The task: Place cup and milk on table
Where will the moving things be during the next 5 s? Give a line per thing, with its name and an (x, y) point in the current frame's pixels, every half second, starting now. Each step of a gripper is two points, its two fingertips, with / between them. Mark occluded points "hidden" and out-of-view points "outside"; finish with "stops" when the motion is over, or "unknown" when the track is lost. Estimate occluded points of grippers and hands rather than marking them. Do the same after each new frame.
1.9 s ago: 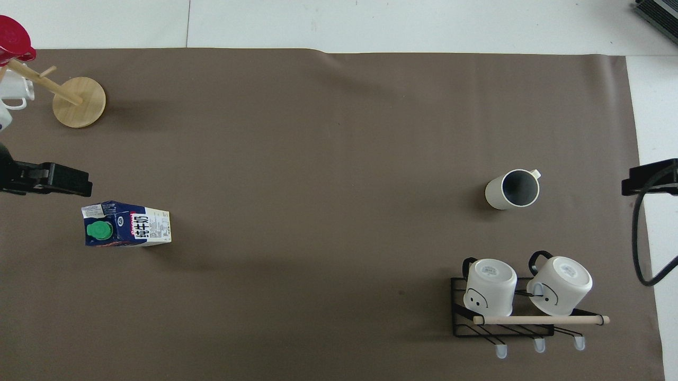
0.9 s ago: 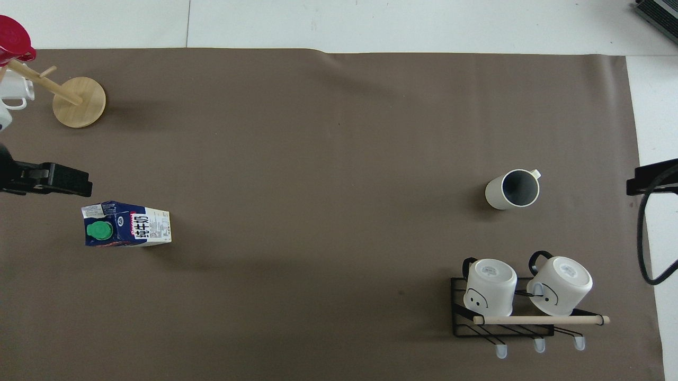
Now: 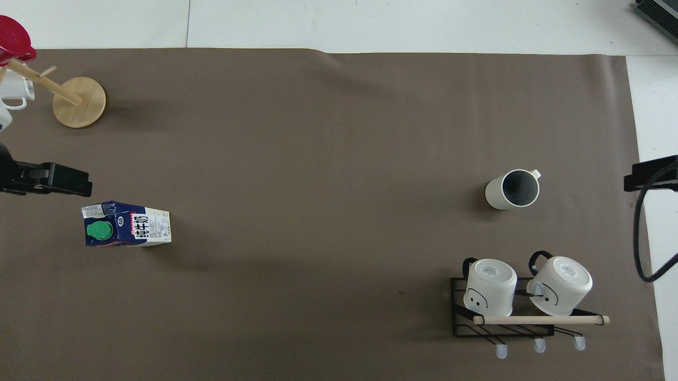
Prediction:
robot's right gripper: outside/(633, 184) outside/(631, 181) outside/(618, 188) (628, 172)/(570, 169) (565, 160)/(516, 154) (531, 164)/(489, 157) (517, 178)/(478, 170) (518, 181)/(480, 174) (508, 183)/(485, 178) (497, 181)/(495, 180) (498, 160)/(497, 160)

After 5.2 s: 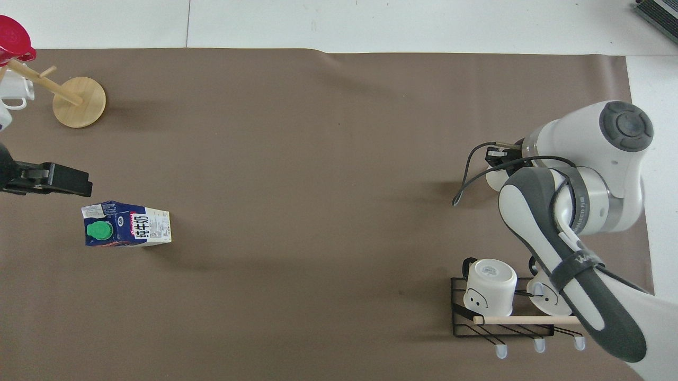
white cup with dark interior: (513, 175) (503, 159) (457, 166) (393, 185) (377, 190) hidden hidden hidden hidden (353, 206) (353, 206)
robot's left gripper: (84, 188)/(23, 187) (84, 188)/(23, 187) (84, 188)/(23, 187) (83, 188)/(22, 187) (81, 188)/(19, 187) (82, 190)/(21, 190) (89, 209)/(31, 211) (109, 210)/(56, 211) (112, 218)/(62, 220) (116, 219)/(67, 221) (123, 218)/(75, 220)
robot's right gripper: (501, 155)/(499, 154) (470, 148)/(468, 147) (415, 162)/(414, 161) (374, 179)/(372, 178) (343, 185)/(342, 184) (339, 195)/(337, 194) (338, 200)/(337, 199) (347, 202)/(329, 193) (359, 191)/(322, 174) (430, 165)/(386, 150) (519, 171)/(470, 160)

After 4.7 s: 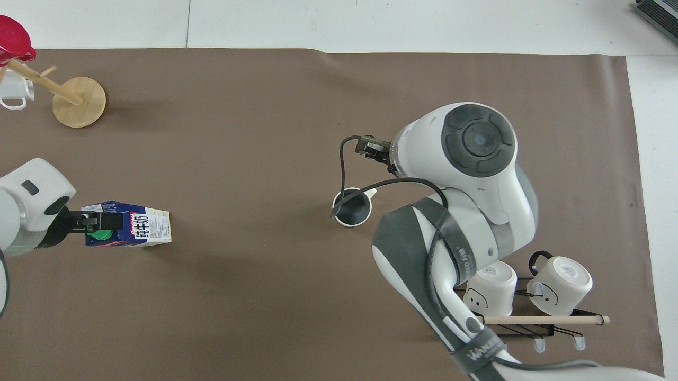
blue milk carton with green cap: (127, 224) (127, 224) (127, 224) (133, 218) (180, 208) (234, 202) (274, 202) (282, 199) stops
robot's left gripper: (120, 219)/(72, 221) (127, 221)/(80, 223) (124, 221)/(92, 223) (121, 218)/(96, 221) (169, 208)/(142, 210) (238, 196)/(211, 200) (282, 195)/(257, 199) (284, 193)/(258, 197) (287, 195)/(258, 199) (297, 193)/(253, 199) (275, 171)/(226, 182)
robot's right gripper: (465, 163)/(419, 150) (565, 180)/(513, 170) (628, 188)/(575, 181) (655, 182)/(598, 175) outside/(638, 183) outside/(630, 191) stops

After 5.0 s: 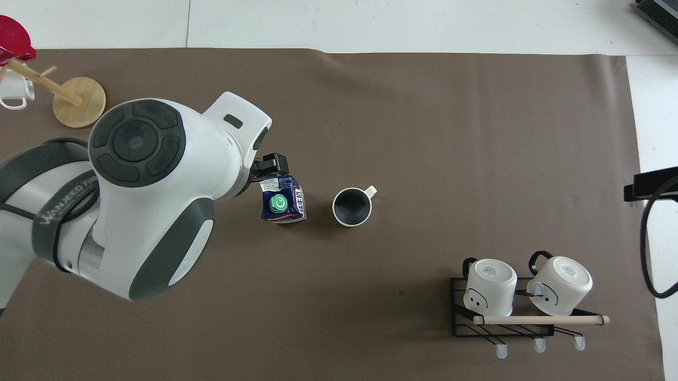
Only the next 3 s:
robot's left gripper: (274, 171)/(225, 182) (224, 170)/(169, 177) (132, 165)/(71, 166) (104, 169)/(42, 169) (105, 174)/(46, 176) stops

